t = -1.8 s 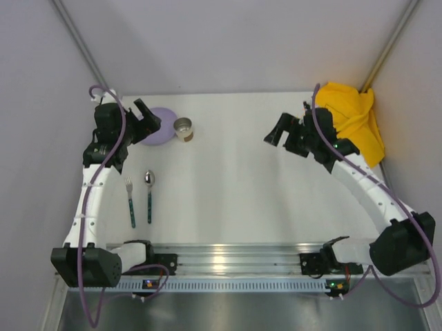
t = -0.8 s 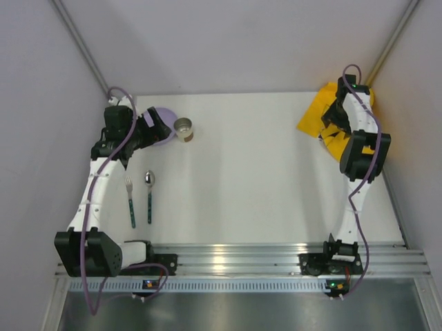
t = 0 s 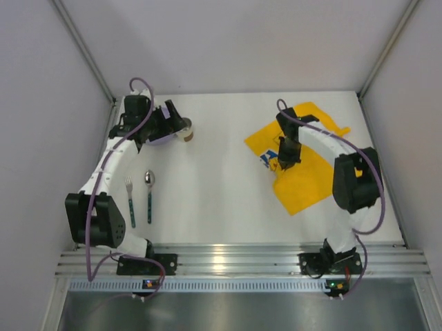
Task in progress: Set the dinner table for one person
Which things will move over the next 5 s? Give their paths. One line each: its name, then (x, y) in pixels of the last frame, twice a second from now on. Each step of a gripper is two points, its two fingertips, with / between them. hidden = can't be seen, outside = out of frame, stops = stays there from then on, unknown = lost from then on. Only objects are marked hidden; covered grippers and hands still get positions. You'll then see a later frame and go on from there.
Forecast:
yellow cloth placemat: (304, 157) (291, 165) (291, 165) (293, 166) (288, 164) (283, 164) (271, 174) (262, 181) (248, 184) stops
robot's left gripper: (169, 133)/(188, 125) (225, 137)/(245, 138) (237, 137)/(255, 140) (256, 148)/(256, 148) (246, 147)/(246, 147) (238, 150)/(238, 150) (210, 170)/(210, 170) (197, 187)/(197, 187) (180, 188)/(199, 183) (171, 136)/(193, 129) (177, 126)/(194, 120)
robot's right gripper: (285, 169)/(285, 169) (294, 187)/(321, 190) (315, 190)/(343, 198) (320, 191)/(346, 203) (311, 203)/(330, 217) (313, 199)/(314, 200) (332, 183)/(332, 183) (329, 184)/(330, 184) (302, 178)/(322, 181) (303, 170)/(327, 175) (308, 183)/(309, 184)

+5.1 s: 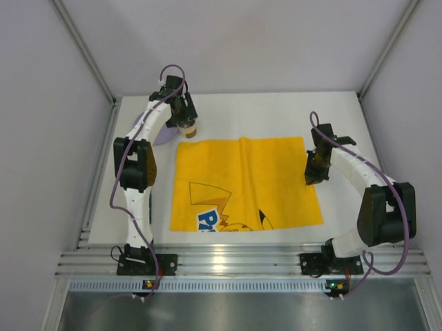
metal cup: (187, 127) (187, 127) (193, 126) (195, 125) (196, 125) (215, 118) (237, 125) (242, 137) (244, 141) (252, 147) (278, 148)
robot's left gripper: (177, 126)/(193, 119) (174, 128)/(189, 122) (183, 127)/(187, 125) (185, 126)/(187, 125) (187, 126)/(188, 125) (202, 115)/(203, 115) (235, 124)/(236, 124) (234, 132)/(235, 132) (240, 140)/(241, 140) (237, 142)/(239, 142) (205, 122)/(231, 124)
robot's right gripper: (307, 183)/(308, 183) (306, 185)/(307, 185) (306, 194)/(306, 194) (308, 200)/(309, 200) (311, 202)/(321, 205) (278, 140)/(299, 145) (247, 131)/(266, 136) (247, 137)/(266, 144) (245, 134)/(261, 140) (252, 150)/(253, 150) (271, 162)/(271, 162)

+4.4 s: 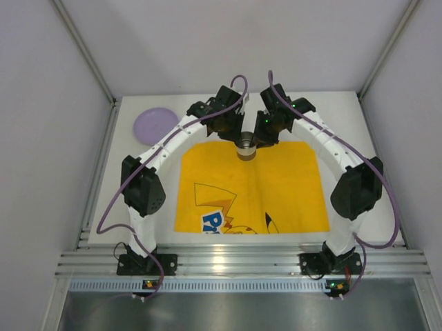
metal cup: (246, 146) (272, 148) (299, 150) stops
purple plate: (156, 126) (156, 126) (156, 126) (156, 126) (156, 126) (162, 122) (174, 117) (214, 138) (249, 174) (248, 187) (247, 188)
robot's left gripper: (238, 140)/(240, 141) (215, 125)/(240, 128) (155, 142)/(178, 134) (135, 143)/(155, 131) (132, 140)/(150, 128) (141, 140)/(151, 133) (153, 129)/(153, 129) (198, 124)/(198, 124) (227, 165)/(227, 165) (218, 176)/(236, 177) (167, 158)/(188, 154)
robot's right gripper: (251, 146)/(256, 147) (263, 159)/(264, 159) (310, 153)/(310, 153) (299, 155)/(313, 159) (301, 136)/(324, 144) (308, 135)/(332, 146) (309, 137)/(334, 147) (309, 134)/(334, 145) (310, 151)/(335, 162) (310, 155)/(334, 165) (309, 155)/(333, 165)

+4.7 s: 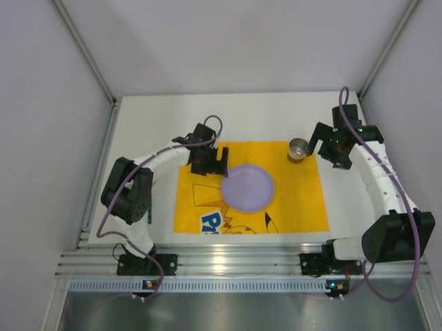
green-handled spoon: (149, 196) (149, 196) (149, 196) (159, 187) (191, 140) (245, 132) (271, 141) (277, 151) (280, 166) (283, 182) (283, 185)
robot's left gripper: (206, 174)/(226, 175) (146, 176)/(166, 168) (141, 197)/(159, 191) (154, 196)/(154, 196) (167, 144)/(168, 143) (256, 136)/(257, 136) (273, 143)/(275, 142) (268, 145)/(277, 142) (194, 160)/(218, 155) (165, 175)/(191, 169) (152, 183)/(179, 177)
robot's right gripper: (309, 155)/(334, 165) (308, 155)/(332, 165) (305, 156)/(329, 165) (305, 157)/(330, 166) (283, 138)/(306, 145) (274, 149)/(294, 156) (273, 161)/(280, 164) (276, 164)/(276, 164) (283, 186)/(283, 186) (281, 197)/(281, 198) (283, 201)/(290, 203)

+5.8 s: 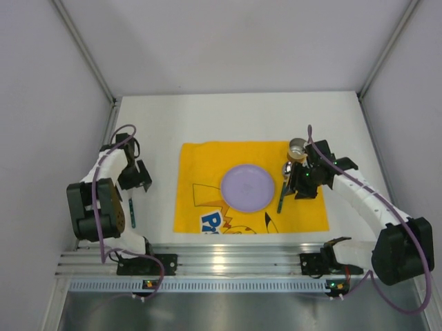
green-handled fork: (131, 202) (134, 200) (142, 192) (166, 164) (180, 177) (193, 188) stops
robot's left gripper: (122, 200)/(144, 191) (134, 202)/(141, 197) (139, 197)/(140, 196) (166, 162)/(168, 162) (191, 181)/(192, 180) (182, 184)/(204, 182) (154, 162)/(178, 161) (143, 180)/(165, 177) (148, 165)/(169, 164) stops
robot's right gripper: (285, 194)/(295, 197) (285, 188)/(294, 190) (286, 189)/(296, 191) (286, 182)/(298, 186) (290, 183)/(303, 188) (291, 193)/(311, 202) (292, 189)/(315, 199) (298, 184)/(319, 190) (294, 181)/(316, 187) (302, 176)/(327, 178) (306, 165)/(330, 165)

